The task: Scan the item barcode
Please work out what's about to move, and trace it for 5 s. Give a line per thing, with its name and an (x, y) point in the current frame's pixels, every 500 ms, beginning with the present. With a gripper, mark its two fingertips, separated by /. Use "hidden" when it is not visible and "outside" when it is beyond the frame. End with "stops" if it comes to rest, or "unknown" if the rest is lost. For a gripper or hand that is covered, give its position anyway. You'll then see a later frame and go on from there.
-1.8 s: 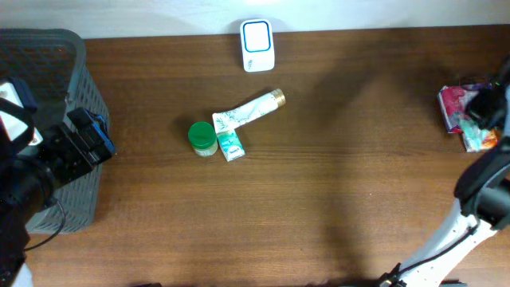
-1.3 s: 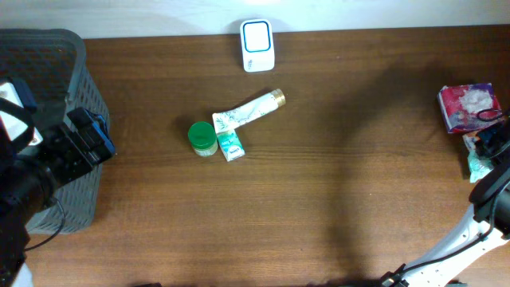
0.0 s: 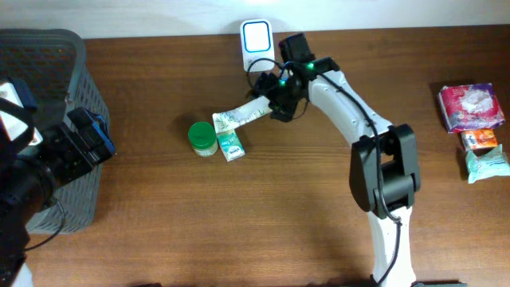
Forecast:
white tube with gold cap: (249, 111) (249, 111) (279, 128) (310, 145) (325, 150) (330, 145) (305, 107) (263, 44) (343, 67) (428, 111) (475, 156)
small teal tissue pack: (230, 144) (230, 144) (240, 152) (249, 159) (253, 162) stops
robot's right gripper: (247, 98)/(269, 114) (233, 105)/(251, 123) (251, 115)/(251, 115) (323, 129)/(323, 129) (318, 133)/(328, 133) (341, 139)/(365, 142) (327, 146)/(327, 146) (259, 29)/(259, 29) (287, 33)/(287, 33) (448, 114)/(449, 114) (491, 154)/(492, 157)

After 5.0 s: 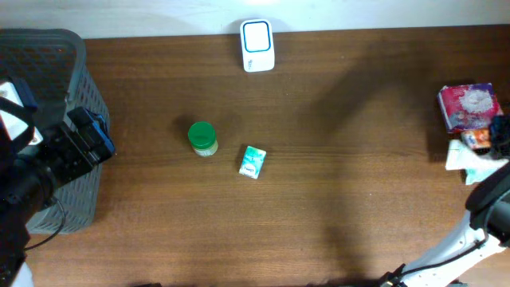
white tube with gold cap: (475, 156) (481, 193) stops
small teal tissue pack: (253, 162) (253, 162) (253, 162) hidden hidden hidden (261, 166) hidden hidden (280, 154) (278, 141)
robot's right gripper: (491, 154)/(492, 157) (504, 168)/(506, 173) (415, 85)/(433, 103) (253, 144)/(272, 141) (237, 162)/(256, 158) (250, 162)/(254, 162) (257, 153)/(270, 150) (249, 168)/(263, 164) (246, 152)/(246, 152) (294, 149)/(299, 152) (287, 149)/(304, 147)

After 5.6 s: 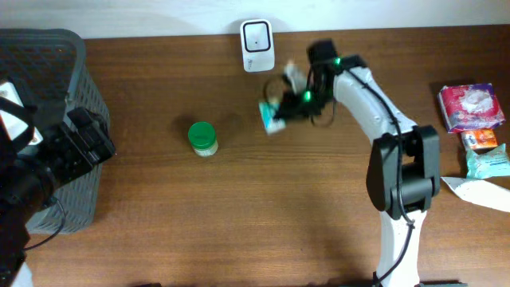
small teal tissue pack: (272, 116) hidden hidden hidden (277, 38) (272, 36) hidden hidden hidden hidden hidden
robot's right gripper: (275, 115)/(275, 115) (278, 26)/(278, 26) (269, 44)/(270, 44) (327, 35)/(327, 35) (275, 46)/(275, 46) (275, 43)/(275, 43) (287, 36)/(287, 36) (265, 26)/(266, 26) (266, 32)/(266, 32) (408, 48)/(408, 48) (496, 124)/(496, 125)

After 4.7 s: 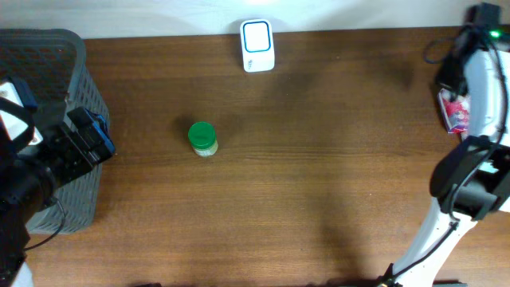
jar with green lid: (203, 139) (203, 139) (203, 139) (203, 139) (203, 139) (204, 139) (206, 141) (208, 142) (246, 151) (259, 137) (259, 137)
robot's right gripper: (456, 90)/(456, 90) (493, 121)/(496, 124) (457, 99)/(486, 126) (317, 79)/(345, 82) (199, 106)/(234, 99) (182, 129)/(219, 124) (186, 137)/(222, 135) (198, 145)/(221, 138) (240, 161)/(264, 137) (239, 123)/(271, 130) (238, 122)/(271, 134)

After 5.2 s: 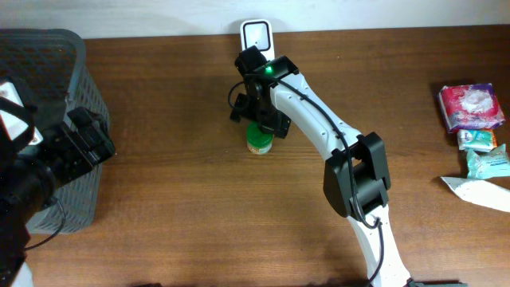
jar with green lid: (259, 137) (262, 138) (258, 139) (256, 139) (255, 140) (253, 140) (257, 141) (265, 147) (263, 146) stops
robot's right gripper: (240, 122)/(273, 134) (250, 133)/(276, 142) (244, 136)/(270, 133) (239, 136)/(273, 133) (237, 124)/(265, 145) (244, 133)/(265, 149) (248, 140)/(266, 142) (257, 157)/(277, 130) (237, 134)/(273, 135) (253, 131)/(280, 153) (249, 134)/(274, 158)

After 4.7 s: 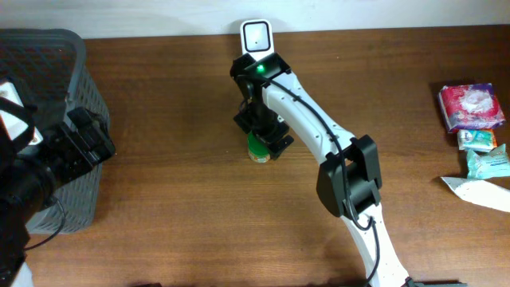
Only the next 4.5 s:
robot's right gripper: (248, 134)/(274, 157) (251, 132)/(276, 155) (248, 133)/(275, 155) (249, 139)/(270, 156) (252, 144)/(268, 154) (248, 146)/(265, 152) (242, 150)/(269, 147) (240, 142)/(277, 147) (243, 146)/(278, 157) (240, 149)/(269, 157)

